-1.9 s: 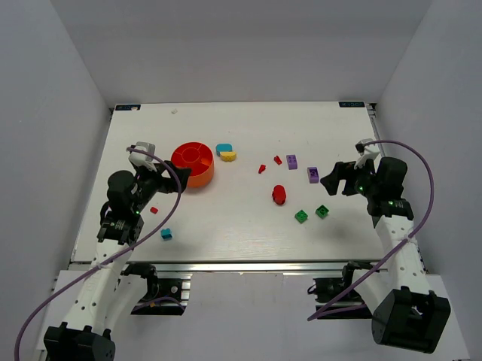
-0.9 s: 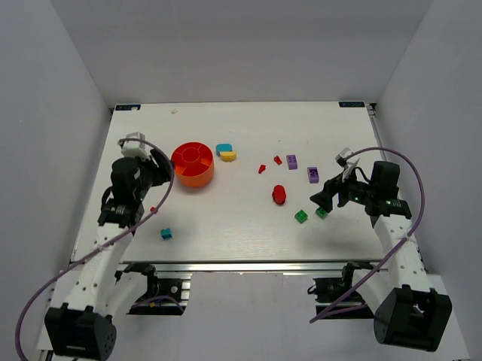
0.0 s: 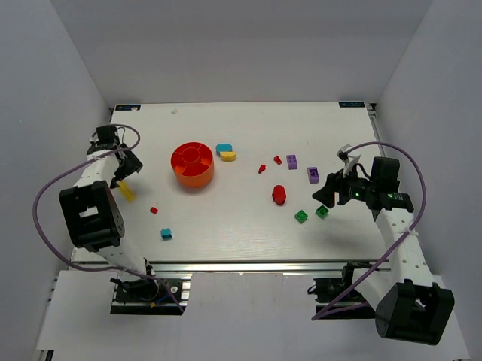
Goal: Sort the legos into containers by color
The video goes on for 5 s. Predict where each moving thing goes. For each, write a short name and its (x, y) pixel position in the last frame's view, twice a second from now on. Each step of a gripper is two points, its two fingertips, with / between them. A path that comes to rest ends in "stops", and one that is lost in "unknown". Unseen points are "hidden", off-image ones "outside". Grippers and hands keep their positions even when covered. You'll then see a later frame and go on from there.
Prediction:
long yellow lego plate: (127, 191) (127, 191) (127, 191) (124, 192) (148, 156) (176, 152) (180, 149) (181, 151) (179, 153) (178, 162) (178, 163)
robot's left gripper: (117, 185)/(135, 172) (110, 196)/(127, 185) (112, 196)/(128, 187) (119, 192)/(126, 187) (142, 155)/(149, 152) (174, 148)/(179, 150) (180, 143)/(185, 146) (180, 145)/(184, 149) (177, 146)/(182, 150) (176, 148)/(182, 152) (174, 144)/(179, 147)

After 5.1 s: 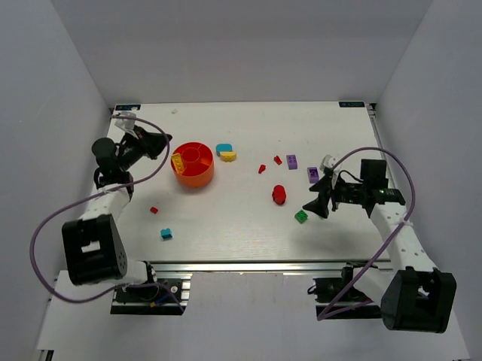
curved yellow lego brick: (228, 156) (228, 156) (228, 156) (228, 156) (228, 156) (227, 155) (226, 153) (228, 153) (234, 159) (242, 173) (248, 187)
rounded teal lego brick: (224, 149) (224, 149) (224, 149) (224, 149) (224, 149) (223, 148) (224, 145) (227, 143) hidden (251, 173) (253, 182)
robot's left gripper: (171, 135)/(171, 136) (170, 168)/(182, 173) (167, 176)/(181, 183) (166, 180)/(182, 186) (166, 180)/(182, 186) (166, 180)/(182, 186) (166, 180)/(182, 186) (167, 180)/(183, 187) (169, 180)/(184, 187) (178, 183)/(188, 189) (188, 190)/(195, 191)
robot's right gripper: (302, 205)/(308, 189) (257, 171)/(259, 150) (233, 158)/(237, 139) (229, 161)/(234, 144) (229, 162)/(235, 148) (229, 159)/(232, 151) (229, 157)/(230, 153) (231, 158)/(231, 157) (238, 165)/(239, 165) (247, 180)/(247, 180) (253, 196)/(253, 196)

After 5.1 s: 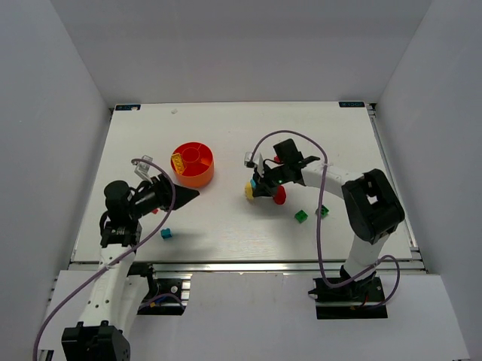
curved yellow lego brick: (249, 191) (246, 192) (241, 196) (239, 200) (239, 199) (238, 195) (235, 195) (235, 201) (238, 206) stops
rounded teal lego brick: (255, 185) (252, 186) (248, 189) (246, 191) (247, 191) (247, 189) (244, 191) (245, 199) (248, 205) stops
robot's left gripper: (191, 192)/(199, 192) (209, 205)/(218, 199) (227, 207)/(236, 196) (234, 207)/(243, 195) (239, 203)/(244, 195) (241, 196)/(244, 191) (232, 193)/(238, 190) (234, 203)/(239, 205) (237, 206)/(241, 209) stops
robot's right gripper: (252, 195)/(252, 195) (250, 196)/(250, 195) (246, 202)/(246, 202) (243, 203)/(243, 203) (242, 205)/(242, 205) (242, 214)/(242, 200) (259, 218)/(260, 201) (259, 208)/(254, 195) (254, 207)/(250, 196) (249, 206)/(246, 197) (249, 205)/(247, 200)

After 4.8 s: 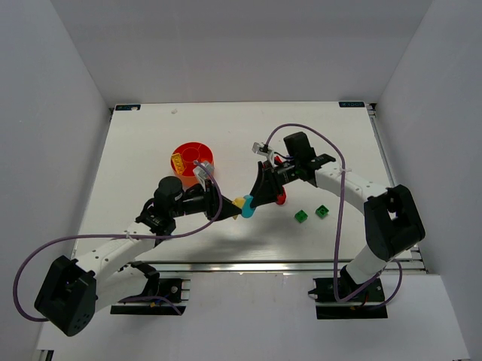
curved yellow lego brick: (239, 208) (239, 208) (234, 204) (206, 186) (183, 169) (178, 158) (178, 154) (177, 155) (178, 155) (178, 157) (178, 163)
rounded teal lego brick: (249, 206) (249, 207) (250, 206) (256, 200) (262, 195) stops
robot's left gripper: (238, 206)/(242, 210) (238, 205)/(242, 210) (239, 206)/(242, 210) (221, 181)/(227, 185) (177, 170)/(187, 170) (165, 153)/(174, 152) (176, 148)/(183, 149) (173, 152)/(179, 153) stops
robot's right gripper: (248, 205)/(247, 200) (249, 205)/(247, 200) (250, 204)/(247, 200) (259, 197)/(258, 193) (264, 195)/(265, 189) stops

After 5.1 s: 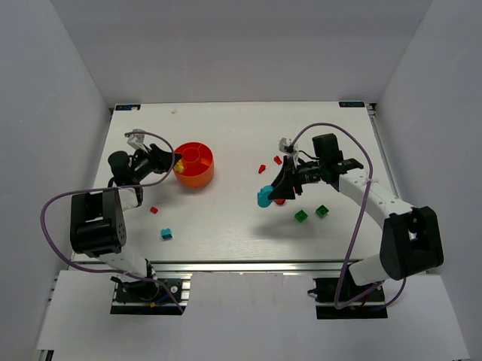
rounded teal lego brick: (265, 196) (263, 197) (238, 182) (210, 164) (203, 166) (197, 167) (196, 166) (197, 170) stops
robot's left gripper: (173, 154)/(181, 155) (159, 136)/(162, 136) (159, 168)/(170, 167) (152, 180)/(167, 179) (145, 182)/(164, 181) (144, 183)/(163, 182) (144, 183)/(163, 182) (144, 183)/(163, 182) (153, 187)/(168, 183) (155, 203)/(169, 193) (158, 225)/(174, 212)
robot's right gripper: (267, 196)/(268, 190) (266, 198)/(267, 191) (237, 170)/(237, 162) (207, 168)/(206, 159) (199, 172)/(196, 163) (198, 170)/(195, 161) (197, 168)/(194, 159) (199, 172)/(196, 162) (202, 178)/(197, 159) (230, 175)/(234, 154) (255, 183)/(264, 166)

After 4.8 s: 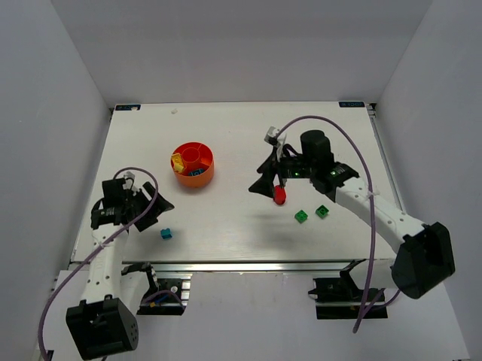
small teal lego brick: (166, 234) (166, 234) (166, 234) (169, 231) (179, 209) (190, 180) (197, 164) (194, 167) (194, 169) stops
robot's left gripper: (158, 219)/(172, 206) (157, 232)/(177, 218) (158, 233)/(177, 223) (163, 232)/(179, 226) (170, 227)/(178, 224) (186, 182)/(193, 178) (193, 162)/(201, 159) (189, 165)/(197, 162) (188, 167)/(198, 163) (190, 162)/(201, 159) (178, 166)/(200, 164)
robot's right gripper: (248, 188)/(256, 171) (263, 180)/(270, 165) (267, 180)/(272, 167) (270, 178)/(275, 165) (272, 176)/(276, 165) (276, 171)/(283, 160) (280, 168)/(287, 158) (282, 167)/(289, 157) (283, 170)/(290, 160) (285, 168)/(292, 159) (296, 167)/(302, 162)

